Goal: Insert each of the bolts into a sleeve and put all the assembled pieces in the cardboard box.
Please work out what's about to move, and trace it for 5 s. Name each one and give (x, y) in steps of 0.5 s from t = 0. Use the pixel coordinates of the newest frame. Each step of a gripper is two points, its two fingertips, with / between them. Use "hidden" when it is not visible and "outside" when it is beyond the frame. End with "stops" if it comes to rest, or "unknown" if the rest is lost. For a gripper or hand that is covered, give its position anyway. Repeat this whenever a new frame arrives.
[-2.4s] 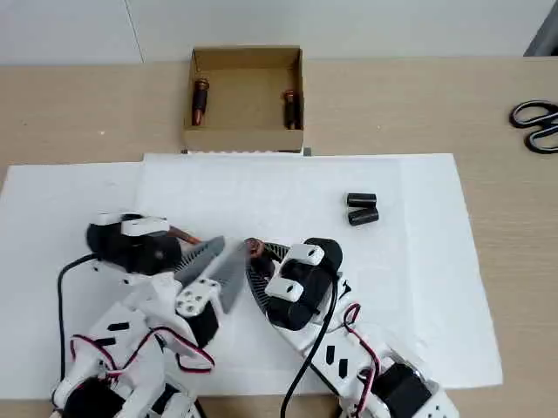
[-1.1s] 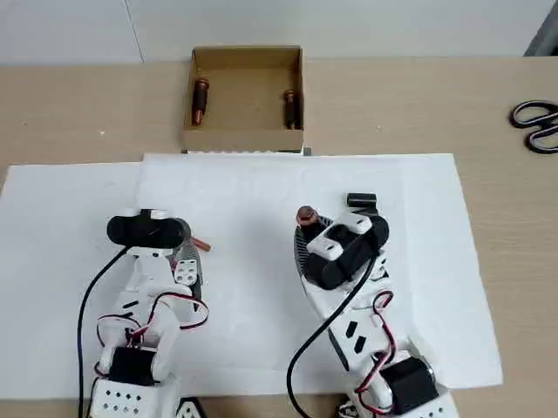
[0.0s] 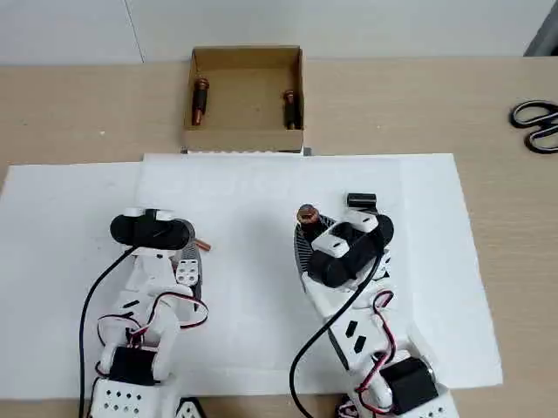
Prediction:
copper bolt: (311, 226) (309, 214) (297, 177) hidden (250, 99) (256, 89) (266, 96) (269, 101) (269, 104) hidden hidden
black sleeve: (313, 230) (311, 218) (298, 181) hidden (249, 98) (255, 87) (265, 93) hidden hidden hidden hidden
right gripper: (297, 226)/(318, 215) (295, 213)/(317, 203) (279, 169)/(300, 162) (254, 127)/(274, 120) (240, 104)/(260, 98) (248, 97)/(267, 91) (258, 104)/(277, 99) (259, 106)/(279, 100) (259, 106)/(281, 101) (264, 107)/(287, 102) (272, 110)/(294, 106)

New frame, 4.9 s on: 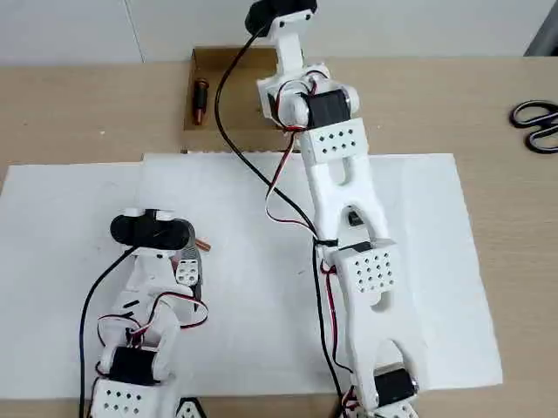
left gripper: (181, 221)/(188, 223) (181, 221)/(188, 223) (188, 224)/(195, 226) (188, 223)/(195, 225) (172, 219)/(179, 220) (153, 212)/(160, 213) stops
right gripper: (271, 108)/(293, 104) (277, 118)/(299, 114) (279, 136)/(301, 131) (288, 179)/(310, 174) (323, 221)/(344, 218) (336, 212)/(358, 217) (337, 207)/(359, 220) (343, 205)/(367, 223) (350, 204)/(374, 225) (355, 202)/(380, 228) (356, 203)/(381, 229)

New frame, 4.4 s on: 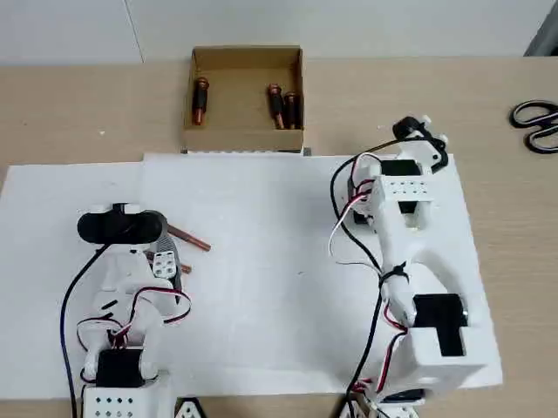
black sleeve: (366, 216) (368, 217) (370, 218) (371, 217) (371, 216) (371, 216) (373, 217) (363, 217) (356, 223) (356, 232) (356, 239)
left gripper: (153, 212)/(160, 213) (153, 212)/(160, 213) (153, 212)/(160, 213) (153, 212)/(160, 213) (153, 212)/(160, 213) (153, 212)/(160, 213) (153, 212)/(160, 213) (152, 211)/(159, 212) (153, 208)/(161, 209) (155, 197)/(163, 199) (149, 204)/(159, 206)
right gripper: (355, 202)/(380, 227) (356, 203)/(381, 228) (357, 204)/(382, 230) (359, 205)/(382, 229) (360, 205)/(383, 227) (361, 206)/(383, 226) (364, 207)/(384, 224) (354, 207)/(373, 222) (347, 213)/(367, 227) (346, 222)/(367, 235) (346, 230)/(368, 243)

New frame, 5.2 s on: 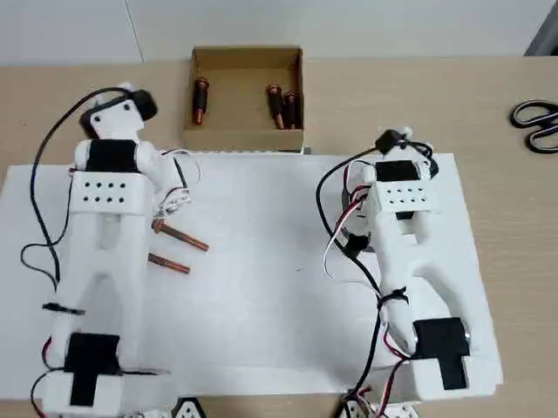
copper bolt: (180, 236) (180, 236) (180, 236) (180, 236) (179, 236) (179, 236) (173, 237) (166, 216) (162, 188) (163, 177) (164, 182)
black sleeve: (356, 245) (356, 246) (356, 246) (356, 246) (356, 246) (356, 246) (356, 246) (354, 235) (344, 226) hidden hidden
left gripper: (146, 214)/(157, 216) (150, 244)/(159, 246) (139, 239)/(148, 238) (148, 239)/(157, 234) (155, 241)/(169, 234) (163, 244)/(180, 234) (162, 239)/(176, 233) (157, 218)/(170, 211) (154, 190)/(167, 184) (156, 178)/(169, 177) (157, 181)/(171, 180)
right gripper: (346, 235)/(368, 249) (346, 236)/(368, 251) (346, 236)/(368, 251) (346, 236)/(368, 251) (346, 236)/(368, 251) (346, 236)/(368, 251) (346, 236)/(368, 251) (346, 225)/(366, 239) (328, 223)/(349, 231) (308, 237)/(329, 235) (292, 244)/(312, 236)

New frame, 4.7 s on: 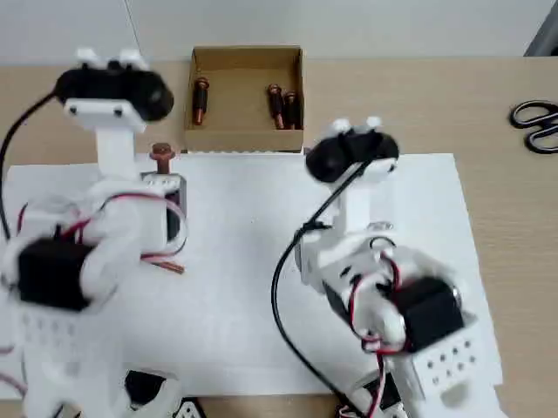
copper bolt: (163, 172) (164, 189) (167, 204) (192, 215) (220, 226) (229, 234) (238, 243) (246, 253) (254, 263) (257, 260) (286, 246)
black sleeve: hidden hidden (281, 249) (260, 263) (249, 269) (252, 269) (255, 269) (256, 270) (258, 270) (260, 266) (287, 250)
left gripper: (157, 173)/(170, 174) (157, 186)/(172, 183) (160, 199)/(175, 193) (183, 210)/(198, 204) (210, 221)/(226, 216) (218, 229)/(234, 224) (225, 236)/(245, 234) (231, 242)/(257, 245) (236, 248)/(269, 255) (225, 237)/(239, 240) (198, 236)/(205, 237)
right gripper: (300, 243)/(321, 237) (286, 244)/(306, 235) (269, 250)/(287, 237) (246, 262)/(263, 248) (235, 267)/(251, 253) (239, 267)/(254, 251) (241, 267)/(256, 249) (243, 265)/(258, 247) (244, 264)/(260, 246) (245, 262)/(262, 243) (273, 247)/(293, 232)

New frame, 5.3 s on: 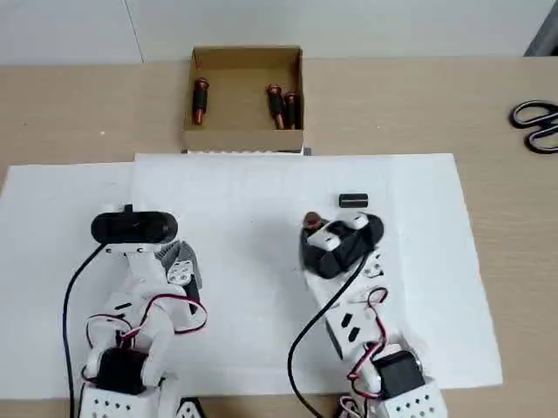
copper bolt: (313, 232) (327, 208) hidden hidden (278, 70) (268, 88) (265, 103) (264, 108) (264, 114) stops
black sleeve: (313, 236) (327, 212) hidden hidden (277, 70) (267, 88) (265, 102) (264, 108) (264, 114) stops
right gripper: (302, 234)/(323, 223) (314, 209)/(337, 200) (294, 132)/(315, 125) (279, 91)/(300, 86) (269, 80)/(290, 76) (259, 97)/(279, 92) (256, 110)/(276, 104) (255, 118)/(277, 112) (254, 126)/(277, 120) (274, 133)/(297, 128) (315, 157)/(338, 154)

